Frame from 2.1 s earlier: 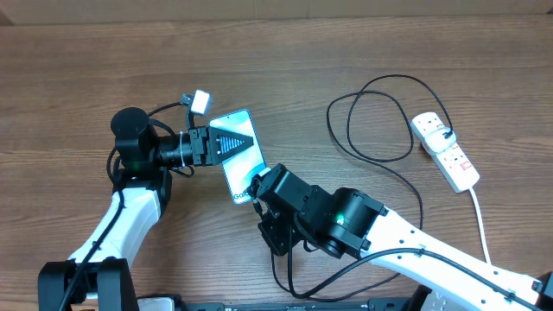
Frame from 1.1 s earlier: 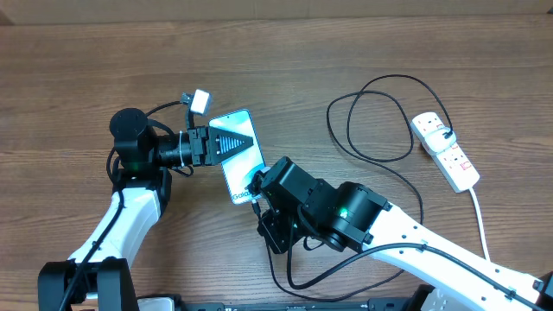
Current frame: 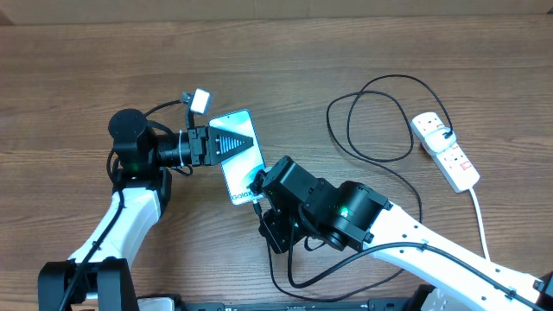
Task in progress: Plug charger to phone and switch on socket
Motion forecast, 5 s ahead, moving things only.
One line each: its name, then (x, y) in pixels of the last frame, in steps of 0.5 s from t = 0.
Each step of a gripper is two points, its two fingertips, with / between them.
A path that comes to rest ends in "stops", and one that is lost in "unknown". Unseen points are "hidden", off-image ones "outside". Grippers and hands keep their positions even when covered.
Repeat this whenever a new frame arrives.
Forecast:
blue-screen smartphone: (240, 156) (239, 156) (239, 157) (239, 157) (239, 157) (239, 158) (239, 158) (235, 151) (232, 143) (235, 140) (239, 138)
black charger cable plug: (257, 208) (257, 208) (256, 208) (256, 209) (256, 209) (255, 208) (255, 206) (251, 199) (246, 191) (253, 187) (258, 185)
robot's left gripper: (251, 141)/(251, 141) (251, 142)/(251, 142) (252, 142)/(251, 142) (251, 142)/(251, 142) (251, 142)/(251, 142) (252, 144)/(252, 144) (252, 143)/(252, 144) (245, 134)/(245, 134) (244, 130)/(245, 130) (252, 139)/(252, 139) (246, 121)/(246, 121)
robot's right gripper: (265, 232)/(265, 232) (264, 231)/(264, 231) (264, 233)/(264, 233) (263, 233)/(263, 233) (263, 233)/(263, 232) (262, 228)/(262, 228) (259, 218)/(259, 218) (254, 205)/(254, 205) (250, 198)/(251, 198) (248, 193)/(266, 180) (254, 216)/(279, 201)

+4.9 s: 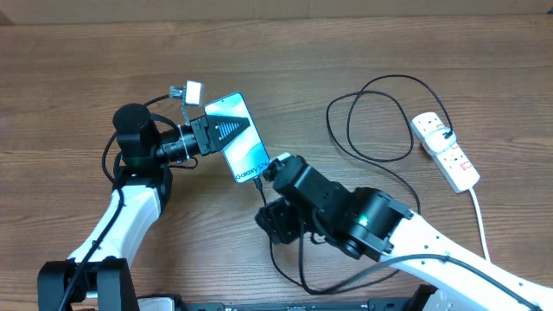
blue-screen smartphone: (239, 137) (239, 142) (239, 142) (239, 140) (239, 140) (237, 141) (237, 142) (247, 144) (273, 157) (268, 165) (264, 173)
black charger cable plug: (258, 184) (257, 188) (257, 188) (257, 187) (257, 187) (256, 188) (255, 189) (264, 191) (285, 202) (273, 207) (261, 212)
robot's left gripper: (247, 121)/(247, 121) (248, 126)/(249, 126) (249, 126)/(249, 126) (248, 125)/(248, 125) (248, 125)/(248, 125) (247, 126)/(247, 126) (246, 127)/(246, 127) (254, 126)/(254, 126) (283, 147)/(283, 147) (280, 156)/(280, 156) (272, 165)/(274, 165)
robot's right gripper: (261, 220)/(286, 205) (256, 204)/(270, 197) (261, 206)/(276, 198) (263, 204)/(274, 199) (262, 199)/(267, 197) (261, 197)/(261, 197) (257, 196)/(257, 196) (255, 202)/(267, 196) (299, 209)/(328, 192) (318, 208)/(350, 191) (318, 207)/(353, 188)

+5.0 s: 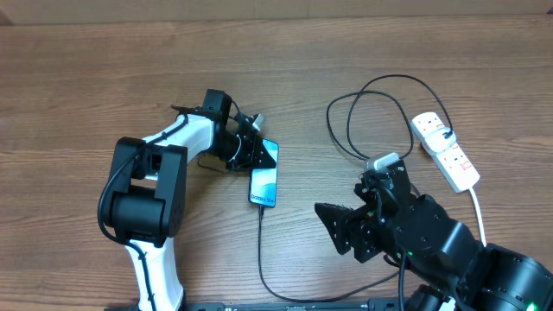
robot's left gripper: (272, 165)/(274, 165) (269, 167)/(275, 165) (261, 169)/(270, 166) (255, 169)/(265, 166) (253, 170)/(263, 166) (250, 171)/(263, 167) (250, 171)/(263, 167) (247, 172)/(260, 168) (240, 173)/(254, 170) (196, 182)/(235, 175) (147, 179)/(201, 169)
robot's right gripper: (318, 207)/(353, 188) (311, 202)/(356, 180) (295, 189)/(344, 171) (285, 184)/(333, 168) (285, 183)/(333, 169) (285, 183)/(333, 168) (285, 183)/(333, 168) (285, 183)/(333, 168) (282, 184)/(330, 169) (306, 184)/(311, 183) (413, 154)/(413, 154)

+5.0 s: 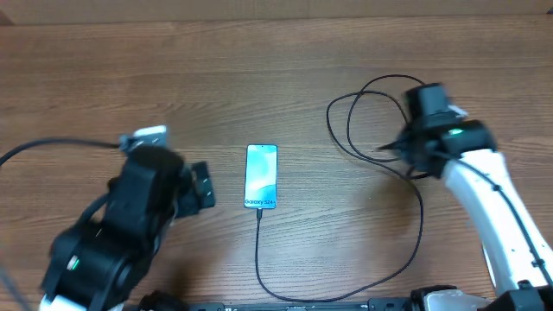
robot's left gripper: (147, 179)/(201, 169) (135, 190)/(191, 177) (112, 196)/(165, 174) (80, 225)/(134, 197) (61, 260)/(114, 233) (70, 286)/(124, 258) (71, 290)/(125, 261) (65, 305)/(117, 272) outside outside (67, 275)/(100, 242)
robot's right gripper: (413, 154)/(413, 154) (482, 143)/(482, 143) (459, 159)/(459, 159) (472, 146)/(472, 146) (460, 151)/(460, 151) (459, 145)/(459, 145) (457, 147)/(457, 147) (534, 29)/(534, 29) outside (518, 72)/(531, 69) (491, 127)/(507, 123)

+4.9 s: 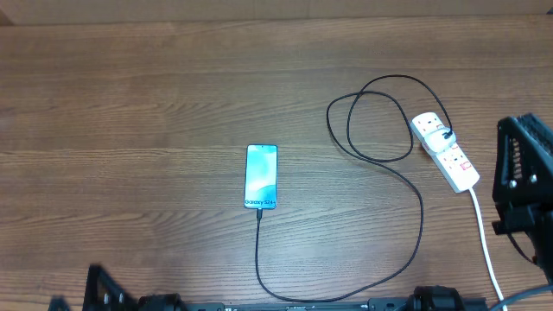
robot's left gripper: (58, 299)/(94, 266) (112, 198)/(148, 177) (135, 192)/(171, 177) (132, 192)/(171, 178) (131, 189)/(176, 180) (131, 188)/(177, 181) (136, 186)/(183, 183) stops
robot's right gripper: (492, 119)/(507, 115) (490, 155)/(512, 142) (526, 181)/outside (515, 198)/(548, 175) outside outside outside outside (450, 228)/(540, 206) (398, 172)/(449, 160) (405, 171)/(447, 173)

